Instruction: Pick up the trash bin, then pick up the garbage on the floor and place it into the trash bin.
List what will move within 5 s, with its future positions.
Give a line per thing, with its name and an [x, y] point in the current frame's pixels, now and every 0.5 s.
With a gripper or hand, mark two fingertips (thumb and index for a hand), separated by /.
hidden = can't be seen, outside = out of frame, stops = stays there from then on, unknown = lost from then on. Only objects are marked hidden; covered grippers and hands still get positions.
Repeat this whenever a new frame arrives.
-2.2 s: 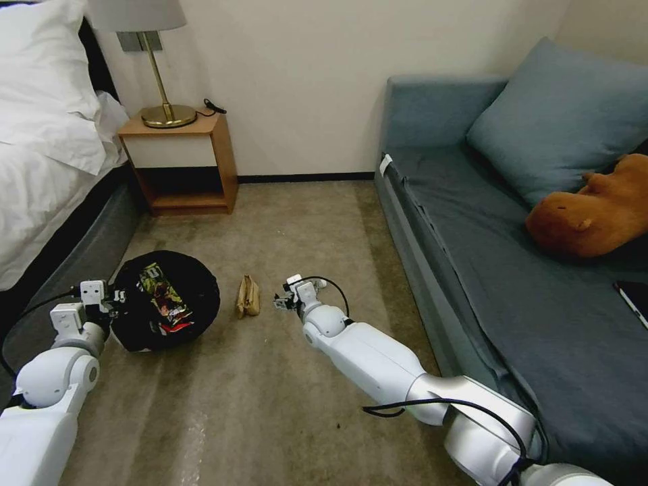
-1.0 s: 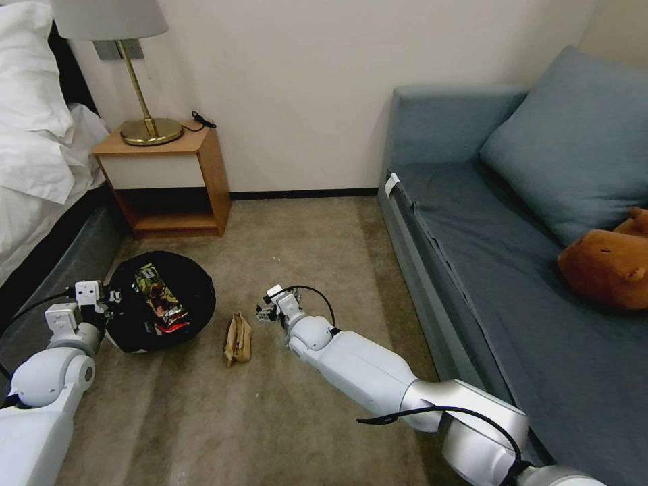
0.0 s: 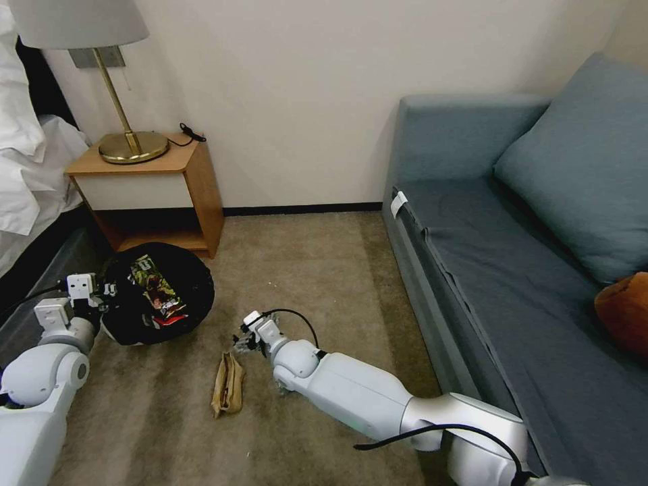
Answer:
trash bin with black liner: [158, 294] [163, 291] [162, 294] [162, 291] [162, 291] [164, 291] [163, 291] [163, 292] [165, 293] [168, 294] [173, 294]
brown paper bag: [228, 384] [226, 389] [226, 389] [226, 389] [226, 389] [227, 389] [229, 385] [224, 386] [233, 357] [255, 323] [252, 273]
colorful snack wrapper: [158, 290] [164, 287] [162, 289] [163, 286] [163, 287] [166, 287] [164, 287] [165, 288] [167, 289] [169, 290] [174, 291]
left robot hand: [118, 288]/[112, 301] [123, 287]/[116, 300] [119, 291]/[113, 304] [119, 288]/[113, 301] [120, 288]/[114, 302] [124, 288]/[117, 301] [122, 288]/[116, 302] [122, 289]/[116, 302] [125, 290]/[119, 303] [126, 291]/[120, 305] [131, 292]/[125, 305]
right robot hand: [234, 337]/[236, 348] [212, 377]/[215, 388] [214, 404]/[218, 416] [214, 417]/[220, 428] [215, 417]/[222, 428] [220, 414]/[228, 424] [224, 410]/[235, 418] [224, 406]/[235, 415] [237, 375]/[245, 384] [256, 343]/[263, 352] [252, 290]/[258, 300]
robot's left gripper: [111, 276]/[113, 276] [114, 274]/[117, 274] [110, 278]/[113, 278] [112, 275]/[114, 275] [112, 277]/[114, 276] [115, 276]/[117, 276] [114, 276]/[117, 276] [114, 277]/[117, 276] [117, 278]/[120, 278] [119, 279]/[121, 279] [125, 279]/[128, 278]
robot's right gripper: [264, 315]/[236, 337] [243, 348]/[214, 375] [243, 375]/[216, 406] [241, 385]/[215, 418] [240, 388]/[217, 420] [238, 392]/[223, 416] [237, 396]/[230, 409] [232, 402]/[232, 402] [236, 369]/[236, 369] [262, 340]/[262, 340] [254, 282]/[254, 282]

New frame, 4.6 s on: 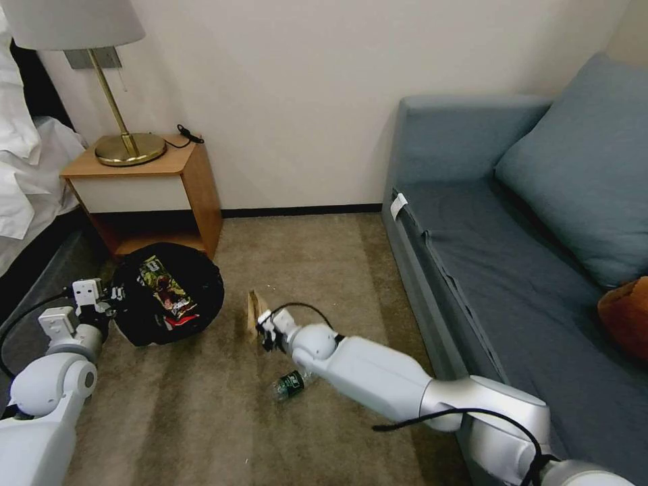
trash bin with black liner: [168, 295] [174, 294] [181, 292] [188, 290] [188, 287] [190, 289] [185, 293] [171, 299] [164, 299] stops
brown paper bag: [259, 317] [250, 262] [214, 256] [177, 250] [177, 276] [190, 289] [191, 305] [179, 315] [172, 315] stops
colorful snack wrapper: [169, 291] [175, 291] [184, 292] [193, 294] [191, 290] [189, 286] [177, 287] [159, 290] [150, 289] stops
left robot hand: [127, 292]/[120, 305] [133, 292]/[127, 305] [140, 291]/[134, 304] [147, 290]/[141, 303] [149, 287]/[142, 300] [150, 289]/[143, 302] [144, 292]/[138, 305] [130, 295]/[124, 309] [120, 295]/[115, 308] [117, 291]/[113, 305] [119, 290]/[115, 303]
right robot hand: [260, 337]/[266, 346] [250, 278]/[256, 289] [218, 272]/[224, 281] [186, 266]/[192, 273] [189, 285]/[188, 298] [195, 286]/[191, 300] [216, 292]/[212, 305] [250, 319]/[249, 330] [266, 349]/[269, 360] [273, 370]/[277, 383] [278, 387]/[283, 401]
robot's left gripper: [119, 279]/[122, 279] [126, 279]/[128, 278] [132, 280]/[134, 279] [141, 276]/[144, 276] [143, 273]/[145, 272] [145, 276]/[147, 276] [139, 278]/[142, 278] [123, 286]/[126, 285] [111, 282]/[114, 282] stops
robot's right gripper: [263, 330]/[263, 330] [253, 274]/[252, 274] [234, 247]/[234, 248] [185, 272]/[185, 272] [187, 297]/[187, 297] [198, 297]/[194, 299] [222, 291]/[198, 301] [289, 308]/[258, 325] [286, 322]/[260, 349] [309, 339]/[290, 371] [298, 362]/[284, 399]

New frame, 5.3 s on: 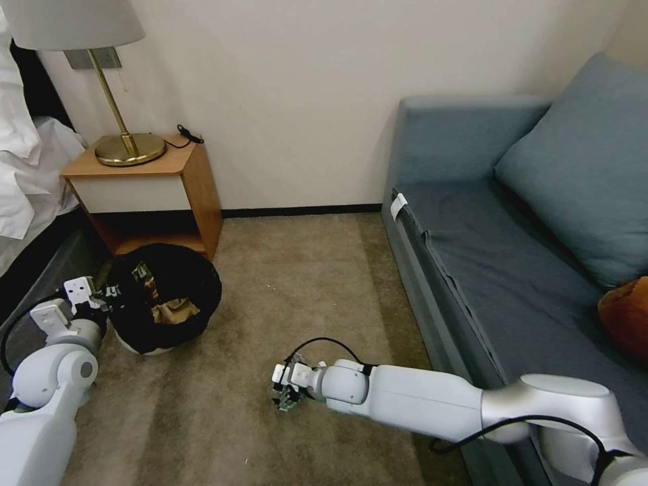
trash bin with black liner: [164, 299] [163, 299] [166, 293] [168, 289] [169, 288] [170, 290] [173, 290] [185, 291] [197, 293] [195, 294] [190, 294]
brown paper bag: [175, 312] [174, 311] [177, 305] [179, 302] [181, 302] [181, 304] [184, 305] [197, 306] [210, 308] [209, 306] [204, 305]
plastic bottle with green label: [301, 381] [301, 381] [301, 381] [301, 382] [298, 384] [291, 362] [280, 308] [224, 252] [195, 252] [196, 264] [200, 275]
colorful snack wrapper: [149, 288] [148, 287] [151, 280] [153, 278] [155, 277] [155, 279] [158, 279] [172, 281] [187, 282] stops
left robot hand: [120, 290]/[116, 303] [118, 290]/[115, 303] [122, 283]/[119, 297] [123, 280]/[121, 294] [124, 280]/[122, 294] [125, 282]/[123, 296] [128, 282]/[125, 297] [141, 285]/[138, 299] [156, 288]/[151, 302] [153, 289]/[149, 303] [146, 289]/[143, 303]
right robot hand: [274, 399]/[283, 410] [274, 403]/[283, 413] [282, 402]/[292, 413] [285, 401]/[296, 413] [287, 396]/[298, 407] [283, 369]/[296, 378] [276, 314]/[286, 325] [231, 256]/[232, 270] [203, 255]/[201, 270] [207, 256]/[204, 272] [216, 254]/[211, 271]
robot's left gripper: [114, 283]/[116, 282] [112, 282]/[115, 281] [115, 275]/[118, 275] [117, 272]/[119, 271] [118, 273]/[121, 272] [118, 274]/[121, 273] [122, 274]/[124, 273] [139, 277]/[142, 276] [152, 277]/[154, 276] [160, 280]/[162, 280] [154, 281]/[156, 281]
robot's right gripper: [285, 360]/[274, 399] [285, 365]/[277, 403] [292, 367]/[285, 404] [298, 368]/[291, 404] [297, 375]/[291, 401] [293, 375]/[291, 384] [282, 312]/[279, 318] [231, 246]/[226, 252] [189, 251]/[182, 257] [213, 261]/[195, 277] [224, 251]/[193, 277]

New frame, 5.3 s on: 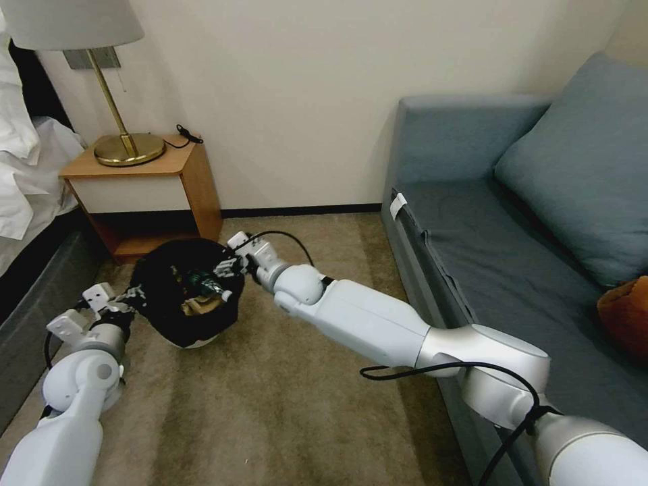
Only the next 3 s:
trash bin with black liner: [187, 294] [177, 313] [169, 314] stops
brown paper bag: [201, 304] [188, 315] hidden hidden hidden hidden hidden
plastic bottle with green label: [202, 283] [195, 303] [183, 309] stops
colorful snack wrapper: [181, 283] [168, 303] [153, 309] stops
left robot hand: [142, 290]/[140, 304] [133, 311]/[132, 323] [122, 301]/[125, 314] [115, 286]/[121, 299] [136, 261]/[141, 275] [166, 258]/[171, 272] [166, 258]/[171, 272]
right robot hand: [222, 253]/[216, 270] [226, 250]/[231, 262] [224, 250]/[229, 263] [232, 242]/[234, 255] [243, 250]/[242, 262] [267, 238]/[266, 250] [286, 245]/[283, 257]
robot's left gripper: [137, 284]/[139, 283] [130, 308]/[131, 307] [107, 311]/[123, 298] [68, 299]/[114, 284] [92, 269]/[139, 263] [123, 266]/[167, 261] [123, 266]/[167, 261]
robot's right gripper: [244, 234]/[214, 258] [258, 228]/[227, 251] [257, 230]/[225, 251] [272, 227]/[237, 238] [280, 248]/[246, 253] [307, 240]/[273, 242] [319, 247]/[286, 248]

